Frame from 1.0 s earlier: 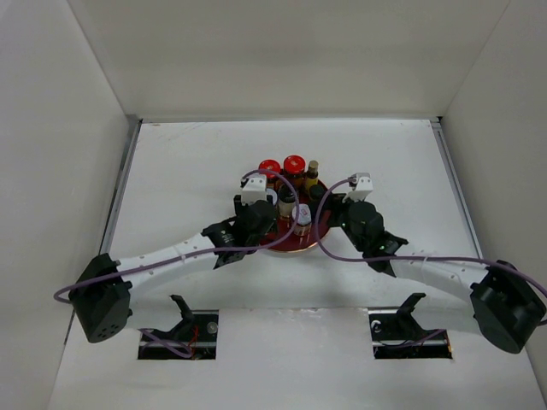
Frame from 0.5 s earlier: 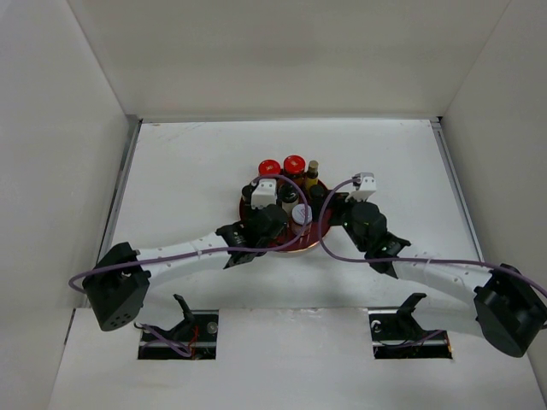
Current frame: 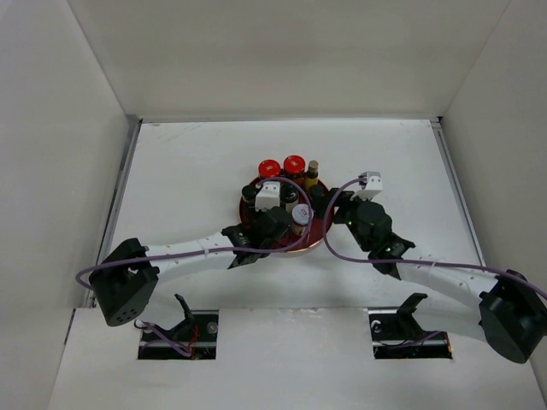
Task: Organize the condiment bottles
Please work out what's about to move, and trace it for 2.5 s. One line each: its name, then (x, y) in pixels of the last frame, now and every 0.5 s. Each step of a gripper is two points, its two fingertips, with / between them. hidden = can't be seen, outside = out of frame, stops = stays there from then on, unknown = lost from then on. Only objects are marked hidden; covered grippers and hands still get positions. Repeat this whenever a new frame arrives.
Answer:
robot's left gripper: (265, 219)/(279, 220) (262, 219)/(285, 221) (243, 203)/(277, 201) (195, 217)/(223, 202) (185, 233)/(207, 212) (193, 220)/(215, 201)
robot's right gripper: (314, 196)/(339, 196) (315, 197)/(341, 197) (320, 196)/(346, 197) (335, 195)/(360, 202) (339, 196)/(365, 205) (346, 196)/(358, 201)

